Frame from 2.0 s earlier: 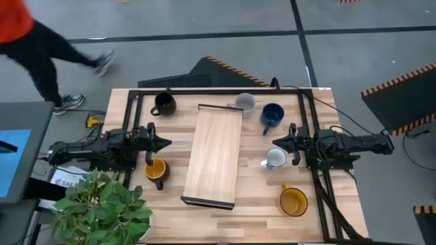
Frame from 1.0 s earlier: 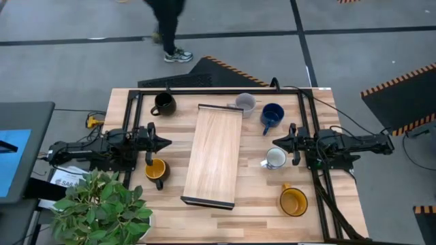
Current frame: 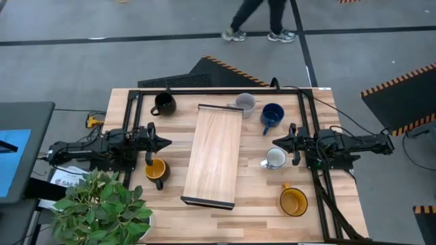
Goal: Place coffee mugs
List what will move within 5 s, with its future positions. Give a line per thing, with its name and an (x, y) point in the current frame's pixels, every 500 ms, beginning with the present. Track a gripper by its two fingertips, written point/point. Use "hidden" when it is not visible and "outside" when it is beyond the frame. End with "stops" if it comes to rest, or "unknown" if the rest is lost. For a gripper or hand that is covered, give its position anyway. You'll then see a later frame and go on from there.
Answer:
robot's right gripper: (273, 142)/(273, 141) (273, 142)/(273, 141) (273, 142)/(273, 141) (273, 142)/(273, 141) (273, 142)/(273, 141) (273, 142)/(273, 141) (273, 142)/(273, 141) (273, 142)/(273, 141) (273, 142)/(273, 141) (309, 101)/(308, 101) (264, 95)/(265, 96)

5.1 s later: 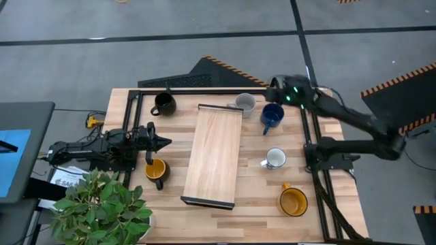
light gray mug: (244, 105) (244, 105) (244, 105) (248, 94) (247, 92) (236, 116) (231, 120) (227, 124) stops
robot's left gripper: (172, 142)/(172, 142) (172, 142)/(172, 142) (172, 142)/(172, 142) (172, 142)/(172, 142) (172, 142)/(172, 142) (172, 142)/(172, 142) (172, 142)/(172, 142) (171, 139)/(171, 139) (163, 119)/(164, 122) (162, 101)/(171, 107) (164, 100)/(172, 106)
robot's right gripper: (262, 93)/(264, 94) (249, 94)/(256, 95) (249, 102)/(256, 102) (256, 94)/(256, 94) (261, 77)/(262, 76) (243, 110)/(244, 109) (238, 112)/(238, 112) (235, 115)/(238, 113) (246, 100)/(249, 98) (256, 86)/(259, 84) (254, 87)/(257, 85)

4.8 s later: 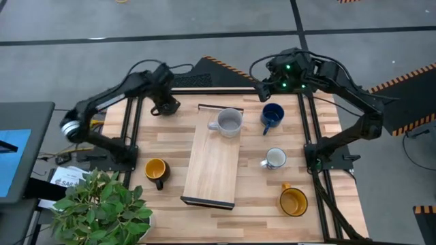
black mug: (164, 104) (164, 104) (163, 102) (170, 95) (187, 102) (198, 112) (202, 117) (204, 119) stops
robot's left gripper: (164, 98)/(172, 104) (168, 102)/(175, 108) (172, 107)/(173, 108) (179, 97)/(179, 97) (195, 113)/(195, 113) (204, 122)/(204, 123) (204, 129)/(204, 129) (205, 130)/(205, 131) (205, 127)/(206, 132) (206, 118)/(207, 127) (199, 98)/(201, 107)
robot's right gripper: (254, 87)/(257, 85) (254, 87)/(256, 85) (254, 87)/(256, 85) (251, 84)/(254, 82) (251, 84)/(254, 82) (251, 86)/(254, 84) (251, 86)/(254, 84) (251, 86)/(254, 84) (251, 86)/(254, 84) (250, 86)/(253, 84) (258, 100)/(261, 97)

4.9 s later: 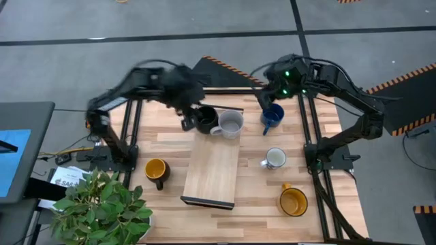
white mug with dark rim: (275, 159) (275, 159) (275, 159) (275, 159) (275, 159) (275, 159) (275, 159) (274, 159) (274, 159) (272, 157) (259, 153)
robot's left gripper: (201, 104)/(203, 113) (189, 96)/(191, 105) (179, 93)/(182, 102) stops
robot's right gripper: (254, 95)/(257, 92) (267, 113)/(270, 110) (265, 119)/(268, 117) (286, 147)/(289, 144) (281, 154)/(289, 151) (278, 157)/(286, 154) (284, 151)/(284, 150) (282, 157)/(285, 155) (274, 157)/(282, 153) (281, 155)/(282, 155) (262, 152)/(263, 151)

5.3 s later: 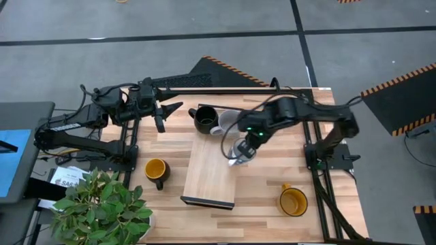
white mug with dark rim: (243, 152) (236, 151) (233, 150) (232, 149) (231, 148) (231, 148) (230, 148) (229, 147) stops
robot's right gripper: (248, 146)/(249, 145) (241, 145)/(243, 144) (239, 143)/(241, 141) (236, 142)/(238, 140) (236, 141)/(238, 140) (237, 142)/(238, 141) (236, 143)/(237, 141) (235, 144)/(238, 140) (237, 144)/(245, 136) (259, 135)/(267, 127) (274, 144)/(281, 140)

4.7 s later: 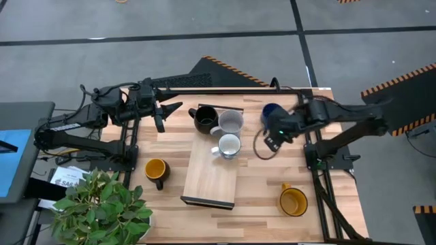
amber glass mug: (292, 201) (292, 201) (292, 201) (292, 201) (292, 201) (283, 203) (257, 193) (237, 186) (229, 184) (225, 184) (225, 184)
robot's left gripper: (179, 93)/(182, 101) (179, 93)/(182, 101) (179, 93)/(182, 102) (180, 94)/(183, 103) (179, 94)/(182, 103) (179, 94)/(182, 102) (179, 101)/(181, 110) (173, 102)/(175, 112) stops
robot's right gripper: (270, 139)/(278, 131) (274, 144)/(282, 140) (289, 185)/(292, 177) (300, 196)/(305, 187) (297, 196)/(302, 189) (289, 195)/(289, 194) (260, 179)/(260, 178) (245, 178)/(246, 177) (237, 183)/(239, 181) (232, 178)/(237, 175) (237, 176)/(243, 171)

